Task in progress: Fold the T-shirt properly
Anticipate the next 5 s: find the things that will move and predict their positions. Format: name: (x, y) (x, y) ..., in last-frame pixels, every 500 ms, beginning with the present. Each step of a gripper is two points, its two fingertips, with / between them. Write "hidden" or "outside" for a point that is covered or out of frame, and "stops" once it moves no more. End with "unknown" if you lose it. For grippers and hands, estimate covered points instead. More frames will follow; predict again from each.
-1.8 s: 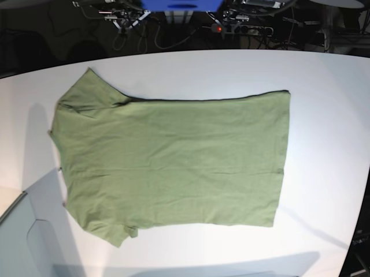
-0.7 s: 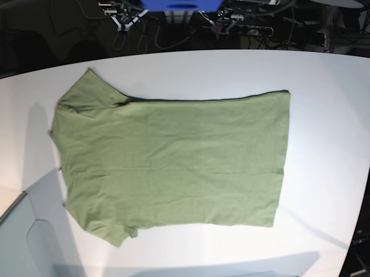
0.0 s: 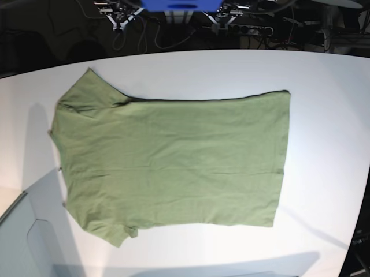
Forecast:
robot's left gripper: (220, 8)/(220, 8) (220, 8)/(220, 8) outside (254, 5)/(254, 5) (291, 53)/(279, 51) (313, 89)/(295, 91) (302, 89)/(286, 92) (292, 91)/(289, 91) stops
robot's right gripper: (125, 13)/(124, 13) (125, 10)/(124, 10) (118, 4)/(117, 4) (99, 7)/(98, 7) (86, 50)/(75, 53) (97, 64)/(77, 68) (96, 62)/(76, 66) (96, 63)/(76, 67) (95, 75)/(75, 79) (93, 79)/(74, 82) (87, 83)/(81, 84)

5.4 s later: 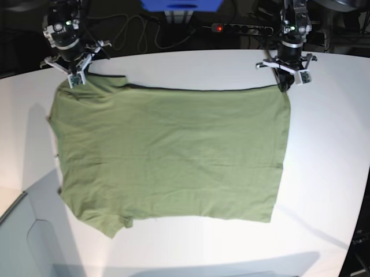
green T-shirt: (166, 152) (170, 143) (172, 142) (173, 147) (175, 154) (176, 158) stops
robot's left gripper: (292, 85)/(291, 85) (299, 69)/(298, 69) (300, 67)/(299, 68) (303, 95)/(302, 95) (306, 110)/(305, 111) (307, 124)/(306, 124) (306, 128)/(305, 129) (305, 129)/(304, 129) (311, 128)/(295, 134) (316, 109)/(301, 117) (308, 114)/(305, 116)
robot's right gripper: (78, 79)/(77, 79) (77, 78)/(76, 78) (87, 89)/(86, 89) (84, 115)/(83, 116) (88, 137)/(87, 137) (87, 151)/(86, 152) (89, 156)/(88, 157) (90, 153)/(89, 154) (97, 152)/(80, 157) (96, 140)/(79, 146) (65, 139)/(45, 141)

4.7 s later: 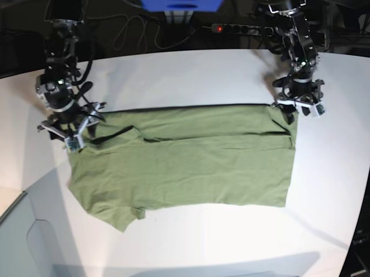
green T-shirt: (177, 159) (177, 159) (176, 158) (174, 154) (171, 153) (170, 149) (171, 135) (172, 121) (172, 113) stops
robot's left gripper: (314, 111)/(300, 119) (307, 114)/(306, 115) (307, 113)/(306, 114) (307, 110)/(306, 110) (312, 117)/(312, 117) (310, 117)/(309, 117) (307, 92)/(307, 92) (307, 73)/(306, 74) (304, 58)/(303, 58) (304, 64)/(303, 64) (309, 58)/(298, 63)
robot's right gripper: (88, 140)/(70, 145) (71, 129)/(52, 133) (69, 122)/(52, 125) (65, 121)/(64, 121) (51, 137)/(50, 137) (52, 127)/(50, 128) (54, 106)/(53, 106) (56, 92)/(55, 92) (57, 82)/(55, 83) (58, 77)/(56, 77) (66, 73)/(50, 80)

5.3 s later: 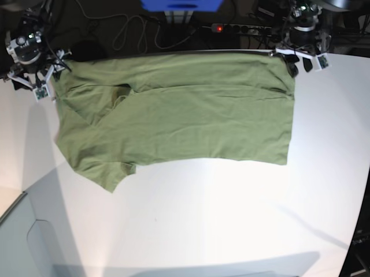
robot's left gripper: (316, 66)/(303, 71) (327, 108)/(314, 114) (326, 148)/(310, 156) (309, 159)/(294, 166) (305, 161)/(297, 164) (301, 170)/(293, 173) (301, 161)/(286, 166) (292, 162)/(292, 162) stops
robot's right gripper: (51, 84)/(30, 90) (66, 134)/(44, 141) (75, 148)/(53, 156) (78, 138)/(56, 147) (78, 141)/(56, 149) (80, 142)/(58, 150) (80, 141)/(58, 150) (79, 149)/(57, 157) (93, 174)/(73, 181) (103, 185)/(85, 188) (99, 184)/(98, 184)

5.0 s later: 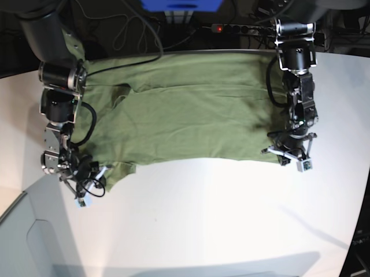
green T-shirt: (170, 111) (170, 110) (170, 108) (169, 105) (167, 101) stops
robot's left gripper: (293, 162)/(292, 162) (293, 161)/(292, 161) (295, 155)/(294, 156) (299, 139)/(298, 139) (297, 132)/(296, 132) (292, 120)/(291, 120) (294, 116)/(293, 116) (293, 114)/(292, 115) (293, 112)/(292, 112) (314, 111)/(291, 118) (315, 113)/(290, 119)
robot's right gripper: (99, 184)/(98, 184) (88, 196)/(87, 197) (82, 175)/(81, 176) (81, 154)/(80, 155) (71, 139)/(71, 139) (79, 131)/(78, 132) (82, 125)/(81, 126) (88, 120)/(76, 126) (103, 135)/(82, 148) (122, 143)/(103, 157) (117, 144)/(112, 147)

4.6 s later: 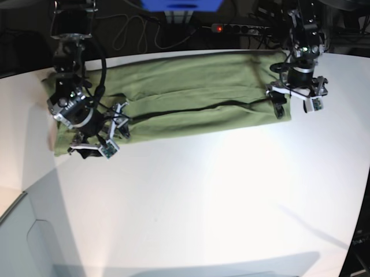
robot's left gripper: (315, 111)/(290, 117) (314, 112)/(290, 118) (313, 112)/(289, 118) (314, 112)/(289, 118) (314, 109)/(289, 115) (313, 116)/(290, 125) (296, 116)/(273, 122) (291, 111)/(278, 115) (286, 111)/(285, 112) (299, 109)/(298, 109) (299, 103)/(298, 103)
robot's right gripper: (123, 143)/(104, 157) (118, 135)/(114, 138) (116, 128)/(113, 130) (110, 146)/(108, 148) (113, 116)/(111, 118) (108, 138)/(106, 139) (107, 131)/(105, 132) stops

